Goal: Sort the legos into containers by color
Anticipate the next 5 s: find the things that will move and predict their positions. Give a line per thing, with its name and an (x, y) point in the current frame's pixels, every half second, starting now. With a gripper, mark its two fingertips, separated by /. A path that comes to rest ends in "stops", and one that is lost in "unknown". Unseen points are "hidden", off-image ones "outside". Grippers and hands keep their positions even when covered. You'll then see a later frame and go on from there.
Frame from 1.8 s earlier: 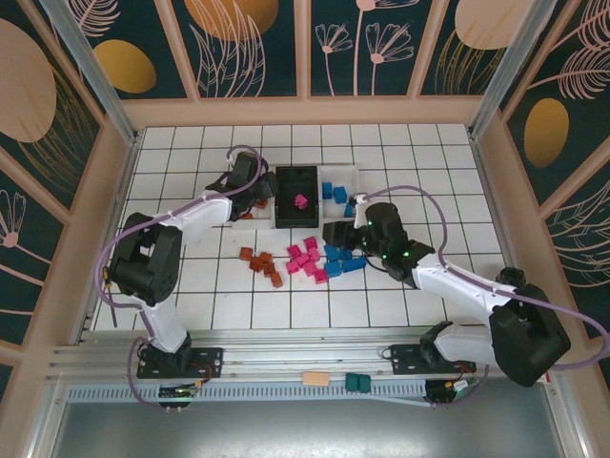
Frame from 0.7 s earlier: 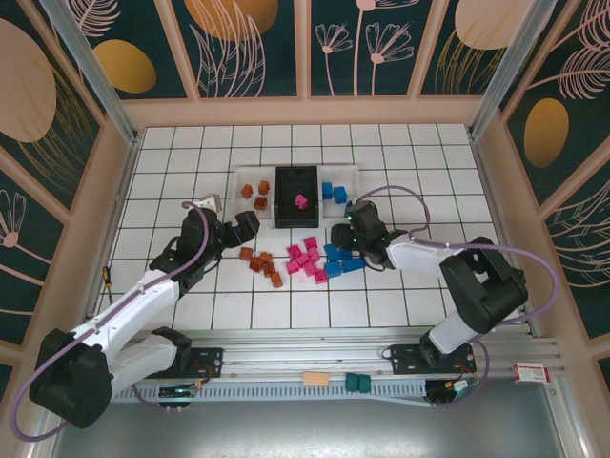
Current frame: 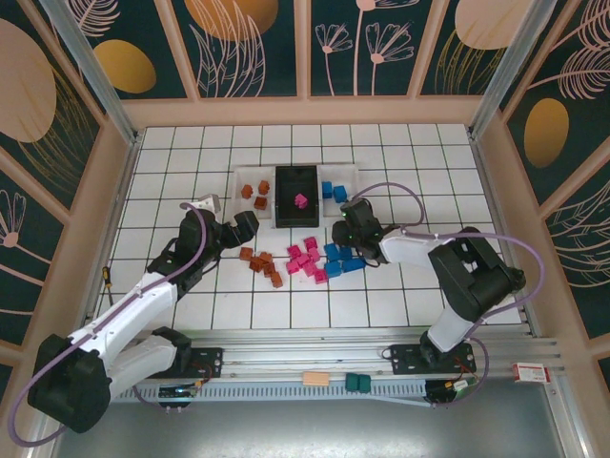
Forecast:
orange lego brick: (246, 254) (246, 254) (246, 254) hidden hidden hidden hidden hidden hidden (256, 193) (256, 193)
robot's left gripper: (223, 226)/(251, 216) (222, 234)/(249, 224) (221, 246)/(245, 237) (230, 261)/(252, 254) (234, 252)/(253, 248) (238, 252)/(246, 250) (242, 202)/(250, 200) (244, 182)/(260, 178) (230, 170)/(261, 159) (219, 231)/(247, 219) (218, 240)/(246, 228)
robot's right gripper: (339, 231)/(348, 231) (336, 194)/(346, 195) (331, 188)/(346, 190) (333, 185)/(350, 187) (336, 188)/(352, 190) (337, 189)/(354, 192) (343, 200)/(359, 202) (344, 213)/(361, 215) (330, 234)/(345, 234) (338, 241)/(351, 242) (342, 243)/(356, 244)

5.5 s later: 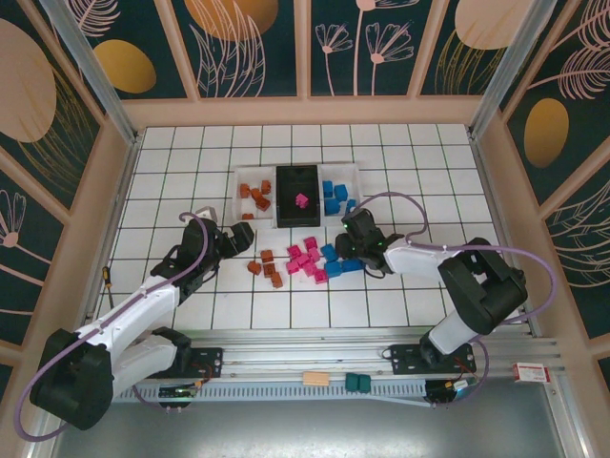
orange lego brick: (254, 267) (254, 267) (254, 267) hidden hidden hidden hidden hidden hidden (256, 208) (256, 208)
robot's left gripper: (218, 241)/(246, 229) (219, 244)/(246, 232) (219, 249)/(246, 238) (237, 271)/(260, 266) (241, 268)/(259, 264) (243, 263)/(259, 261) (240, 244)/(252, 242) (243, 188)/(260, 185) (236, 185)/(261, 179) (248, 249)/(272, 246) (258, 254)/(275, 252)
robot's right gripper: (341, 244)/(351, 245) (348, 212)/(354, 213) (337, 187)/(349, 188) (331, 181)/(348, 182) (333, 184)/(350, 186) (334, 185)/(351, 187) (335, 185)/(353, 187) (340, 194)/(357, 196) (336, 207)/(353, 207) (335, 212)/(352, 212) (337, 212)/(354, 213)

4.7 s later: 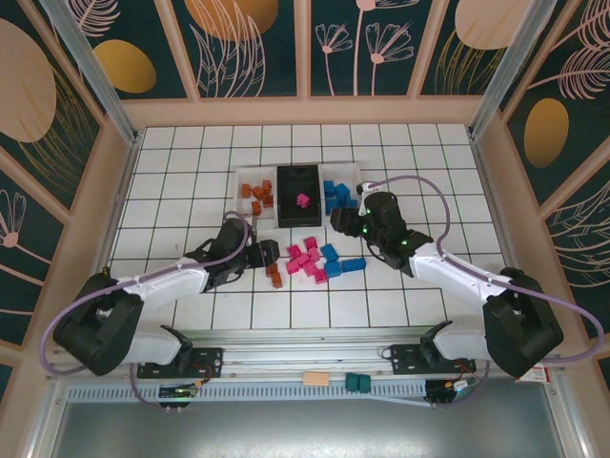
blue lego brick: (329, 253) (329, 253) (329, 253) (329, 253) (329, 253) hidden hidden hidden hidden hidden (333, 197)
robot's left gripper: (254, 251)/(274, 249) (261, 251)/(273, 250) (256, 217)/(266, 216) (249, 193)/(268, 189) (237, 175)/(266, 167) (226, 226)/(254, 218) (224, 228)/(253, 220) (223, 239)/(251, 231) (231, 251)/(257, 244) (259, 283)/(285, 284) (272, 276)/(285, 277)
robot's right gripper: (335, 212)/(352, 212) (337, 213)/(354, 213) (338, 212)/(355, 212) (337, 219)/(354, 218) (335, 236)/(352, 235) (323, 250)/(339, 246) (327, 253)/(336, 251) (337, 201)/(345, 200) (333, 186)/(351, 185) (330, 194)/(349, 193) (333, 196)/(352, 195)

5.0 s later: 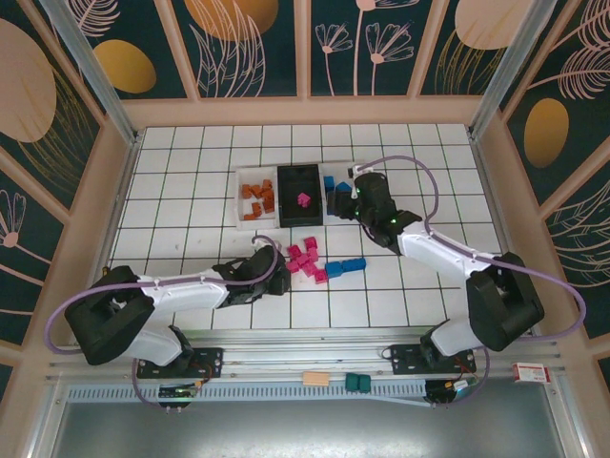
pink lego brick: (311, 243) (311, 243) (311, 243) hidden hidden hidden hidden hidden (310, 186) stops
pink lego brick: (304, 199) (304, 199) (304, 199) (304, 199) (304, 199) (304, 199) (304, 199) (297, 206) stops
robot's left gripper: (272, 276)/(285, 277) (272, 267)/(278, 267) (255, 188)/(261, 187) (246, 183)/(268, 179) (229, 193)/(259, 185) (224, 232)/(252, 223) (227, 240)/(255, 232) (239, 254)/(267, 248) stops
robot's right gripper: (333, 196)/(352, 195) (335, 198)/(354, 197) (336, 209)/(354, 208) (306, 243)/(324, 238) (300, 242)/(318, 239) (305, 242)/(314, 241) (308, 223)/(317, 222) (299, 191)/(309, 190) (298, 208)/(316, 205) (303, 243)/(317, 242) (307, 251)/(314, 250)

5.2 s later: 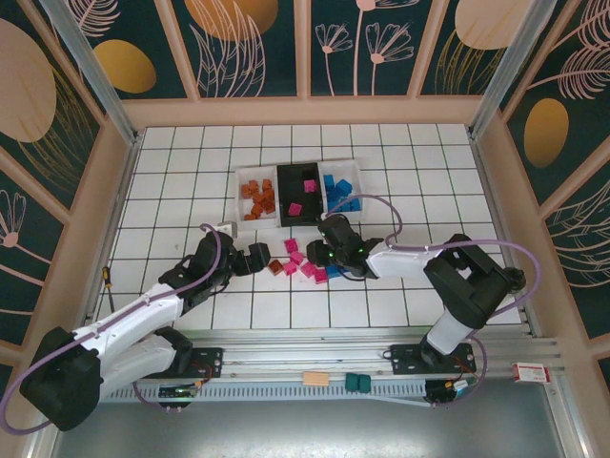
robot's left gripper: (235, 256)/(264, 250) (236, 257)/(265, 251) (238, 256)/(266, 251) (240, 256)/(268, 252) (254, 265)/(277, 265) (252, 264)/(268, 262) (243, 255)/(269, 252) (253, 261)/(270, 259) (255, 249)/(264, 248) (252, 190)/(261, 189) (240, 176)/(266, 171)
robot's right gripper: (311, 251)/(319, 250) (309, 254)/(322, 252) (313, 234)/(320, 233) (301, 189)/(311, 188) (304, 190)/(321, 189) (310, 193)/(328, 192) (313, 195)/(330, 194) (318, 196)/(335, 195) (322, 200)/(339, 199) (327, 215)/(344, 214) (295, 242)/(311, 237)

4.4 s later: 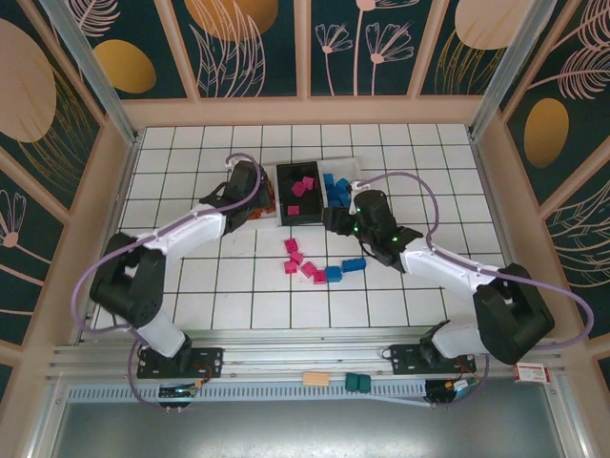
pink lego brick: (291, 245) hidden hidden hidden hidden hidden hidden (306, 195) (306, 195) (306, 195) hidden
robot's left gripper: (251, 190)/(260, 188) (244, 180)/(266, 176) (227, 206)/(257, 197) (221, 238)/(250, 228) (228, 240)/(255, 232) (248, 257)/(274, 255) (268, 270)/(292, 272) (281, 263)/(300, 265) (280, 263)/(288, 264) (290, 180)/(299, 180) (289, 182)/(298, 182)
robot's right gripper: (327, 211)/(344, 210) (301, 240)/(317, 235) (282, 238)/(298, 234) (283, 242)/(297, 239) (281, 223)/(290, 221) (295, 186)/(304, 185) (295, 181)/(313, 180) (307, 192)/(325, 191) (318, 206)/(335, 205) (303, 249)/(319, 244) (290, 257)/(306, 249)

